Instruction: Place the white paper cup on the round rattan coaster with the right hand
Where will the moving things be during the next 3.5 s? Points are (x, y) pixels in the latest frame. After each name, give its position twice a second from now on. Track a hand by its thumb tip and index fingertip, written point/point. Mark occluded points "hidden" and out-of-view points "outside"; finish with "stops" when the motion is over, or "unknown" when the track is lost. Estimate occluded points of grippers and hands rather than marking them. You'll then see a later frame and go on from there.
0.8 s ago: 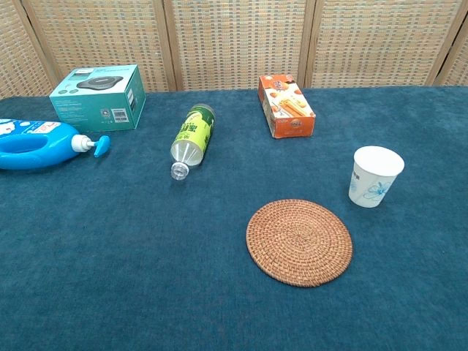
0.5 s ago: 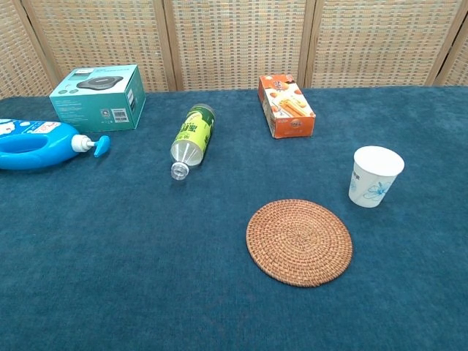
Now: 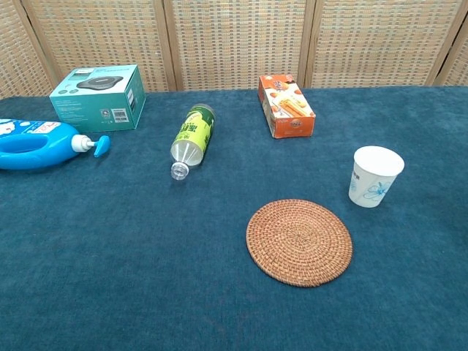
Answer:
white paper cup: (374, 176) (374, 176) (374, 175) (365, 173) (322, 179) (293, 207) (288, 216) (287, 216)
right robot hand: outside (420, 191)/(364, 127) (399, 186)/(365, 139) (375, 183)/(355, 148) (335, 190)/(308, 152) (309, 218)/(276, 181) (312, 227)/(263, 176) (320, 224)/(251, 154)

